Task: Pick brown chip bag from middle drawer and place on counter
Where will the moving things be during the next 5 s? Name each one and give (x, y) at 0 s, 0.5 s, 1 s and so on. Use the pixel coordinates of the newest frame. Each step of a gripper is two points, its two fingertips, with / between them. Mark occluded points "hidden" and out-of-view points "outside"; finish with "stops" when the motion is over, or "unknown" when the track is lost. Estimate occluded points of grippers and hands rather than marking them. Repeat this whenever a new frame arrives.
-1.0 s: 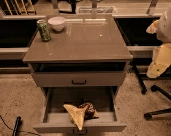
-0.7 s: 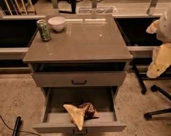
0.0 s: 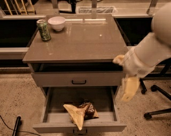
robot gripper: (113, 62)/(123, 100) (107, 72)/(120, 109) (101, 77)/(113, 112) (93, 83)/(102, 115) (92, 86)/(100, 118) (91, 86)/(97, 116) (90, 85)/(95, 116) (85, 91)/(93, 118) (81, 97)/(91, 120) (79, 102)/(86, 117) (80, 106)/(83, 114)

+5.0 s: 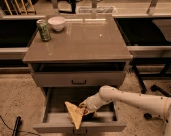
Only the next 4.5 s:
brown chip bag: (80, 113) (78, 109) (74, 111) (74, 102) (81, 87) (73, 70) (64, 54) (74, 31) (96, 18) (93, 25)
robot gripper: (80, 106)/(83, 114) (81, 101)/(84, 110) (77, 101)/(81, 112) (77, 91)/(83, 104) (85, 75)/(91, 89) (76, 58)/(83, 72) (67, 40)/(76, 54) (79, 18)/(86, 34) (100, 7)/(103, 19) (97, 13)/(98, 25)

